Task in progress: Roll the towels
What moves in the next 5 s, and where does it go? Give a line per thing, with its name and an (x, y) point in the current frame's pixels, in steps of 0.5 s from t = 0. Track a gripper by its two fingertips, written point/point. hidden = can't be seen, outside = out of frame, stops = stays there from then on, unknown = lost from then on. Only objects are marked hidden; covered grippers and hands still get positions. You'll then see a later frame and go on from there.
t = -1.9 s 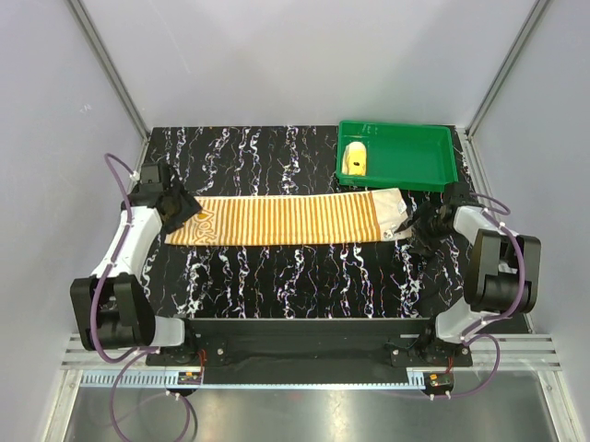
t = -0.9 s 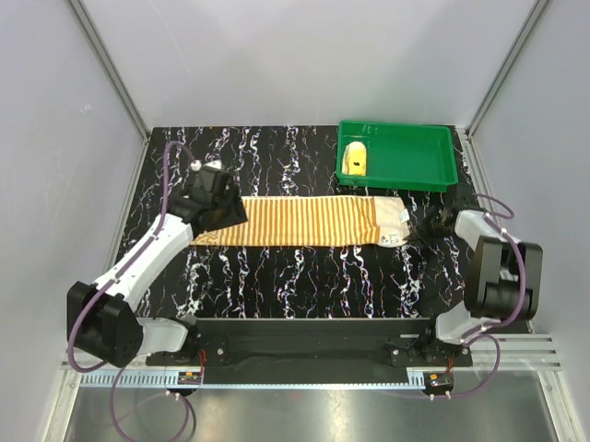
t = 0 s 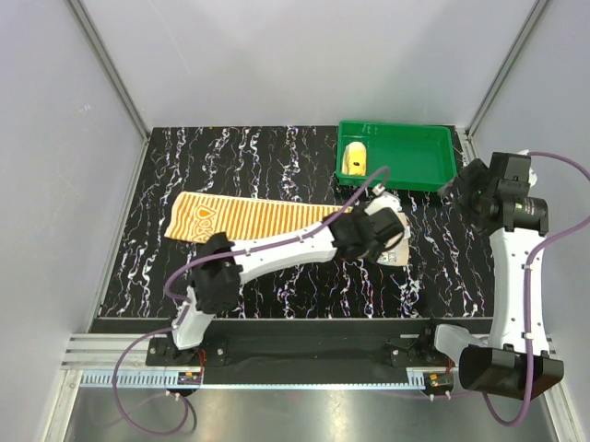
orange striped towel: (289, 227) (289, 227) (289, 227) (289, 227) (289, 227) (288, 228) (279, 228) (262, 225) (245, 222) (239, 223) (237, 221)
robot's left gripper: (351, 238)/(370, 248) (385, 258)/(404, 273) (394, 259)/(409, 274) (394, 254)/(404, 263) (402, 260)/(402, 260) (405, 243)/(405, 243) (343, 200)/(343, 200) (272, 187)/(272, 187) (220, 181)/(220, 181) (197, 190)/(197, 190) (195, 179)/(195, 179)
robot's right gripper: (442, 193)/(466, 220) (449, 191)/(474, 219) (445, 195)/(469, 223) (440, 193)/(463, 220) (438, 194)/(461, 220) (441, 186)/(464, 214) (441, 180)/(463, 208) (432, 185)/(452, 213) (426, 190)/(446, 217) (410, 196)/(430, 219) (374, 216)/(395, 235)

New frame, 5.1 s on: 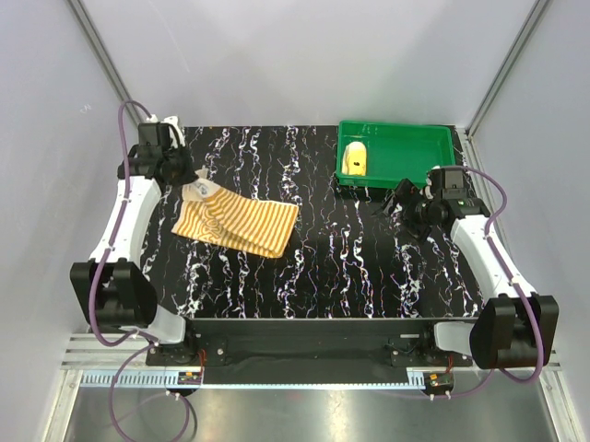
orange striped towel: (237, 221) (237, 222) (236, 223) (235, 223) (233, 223) (248, 229) (276, 237) (283, 239) (286, 241) (291, 243) (294, 244)
robot's left gripper: (194, 176)/(194, 176) (176, 221)/(181, 220) (156, 237)/(177, 230) (155, 234)/(176, 225) (155, 234)/(176, 225) (155, 234)/(175, 225) (181, 217)/(201, 210) (261, 233)/(263, 232) (247, 252)/(247, 252) (226, 259)/(228, 258) (245, 227)/(258, 225)
robot's right gripper: (374, 215)/(395, 234) (363, 222)/(385, 239) (320, 252)/(345, 262) (278, 238)/(300, 245) (274, 244)/(282, 246) (305, 252)/(305, 252) (341, 260)/(363, 264) (328, 246)/(328, 246) (327, 271)/(327, 271) (338, 271)/(338, 271) (343, 232)/(371, 240)

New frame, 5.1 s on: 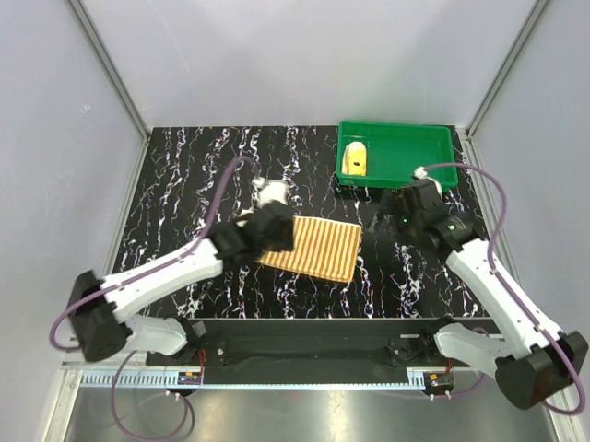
orange striped towel: (295, 244) (295, 244) (295, 244) (295, 243) (296, 241) (294, 241) (290, 246) (286, 250) (281, 249) (276, 248) (272, 247)
robot's left gripper: (276, 234)/(292, 235) (340, 262)/(357, 271) (340, 271)/(357, 281) (343, 274)/(358, 283) (346, 269)/(355, 274) (347, 266)/(347, 267) (328, 284)/(328, 284) (314, 286)/(314, 286) (305, 287)/(305, 287) stops
robot's right gripper: (370, 226)/(400, 238) (403, 218)/(435, 234) (399, 225)/(431, 240) (397, 227)/(429, 242) (393, 228)/(423, 243) (386, 228)/(417, 242) (365, 222)/(391, 236) (346, 241)/(366, 256) (333, 256)/(352, 268) (320, 266)/(338, 275) (311, 258)/(328, 265)

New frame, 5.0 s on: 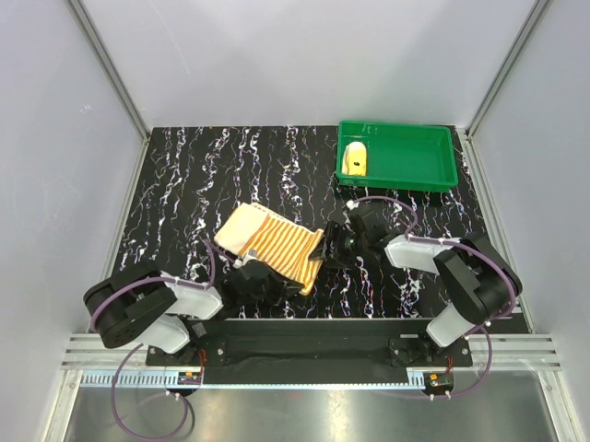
orange striped towel: (272, 247) (271, 247) (280, 249) (287, 252) (292, 255) (292, 257) (292, 257) (294, 256) (303, 259) (307, 263) (308, 266)
robot's left gripper: (302, 286)/(302, 286) (303, 286)/(304, 284) (302, 288)/(315, 284) (312, 284)/(328, 290) (335, 287)/(352, 300) (334, 292)/(352, 305) (322, 289)/(342, 300) (321, 288)/(325, 290) (325, 294)/(329, 296) stops
robot's right gripper: (310, 257)/(327, 264) (311, 259)/(315, 260) (322, 261)/(325, 262) (335, 270)/(339, 271) (339, 273)/(342, 273) (339, 273)/(343, 274) (339, 273)/(343, 274) (339, 273)/(343, 274) (339, 270)/(361, 272) (355, 226)/(382, 234) (341, 251)/(361, 259)

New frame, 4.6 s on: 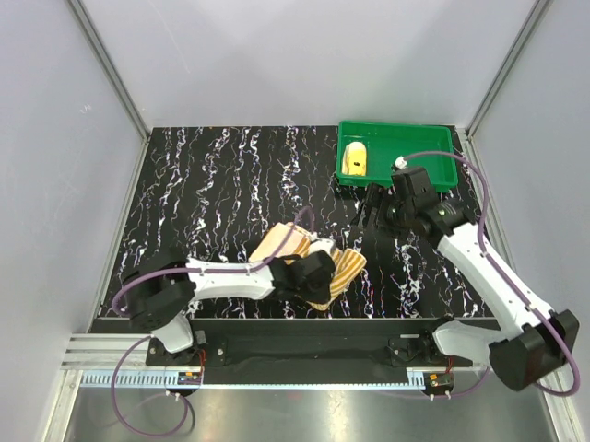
orange striped towel: (308, 264) (308, 266) (306, 267) (304, 267) (301, 267) (298, 267) (293, 269) (287, 268) stops
robot's left gripper: (325, 296)/(329, 297) (327, 296)/(330, 295) (326, 298)/(329, 296) (326, 298)/(328, 296) (323, 297)/(325, 294) (304, 292)/(316, 287) (302, 287)/(318, 292) (318, 294)/(334, 306) (313, 293)/(330, 307) (308, 291)/(321, 300) (311, 293)/(315, 296)
robot's right gripper: (352, 224)/(378, 231) (339, 259)/(358, 268) (334, 275)/(352, 284) (329, 281)/(345, 289) (322, 276)/(333, 282) (322, 275)/(330, 277) (321, 278)/(330, 279) (319, 281)/(329, 282) (318, 282)/(328, 283) (318, 282)/(328, 283) (316, 282)/(336, 283)

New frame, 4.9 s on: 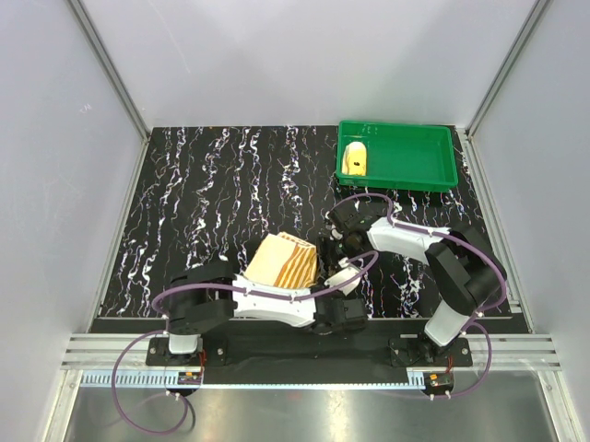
robot's left gripper: (311, 293)/(315, 296) (308, 293)/(312, 296) (306, 291)/(310, 292) (307, 289)/(310, 288) (302, 289)/(305, 288) (300, 291)/(306, 287) (282, 285)/(297, 283) (284, 284)/(302, 291) (303, 291)/(322, 304) (294, 287)/(313, 302) (294, 291)/(300, 296)
robot's right gripper: (316, 282)/(334, 283) (349, 234)/(373, 241) (347, 246)/(369, 254) (329, 263)/(346, 272) (309, 272)/(325, 279) (303, 274)/(311, 276) (304, 272)/(312, 275) (307, 276)/(315, 277) stops

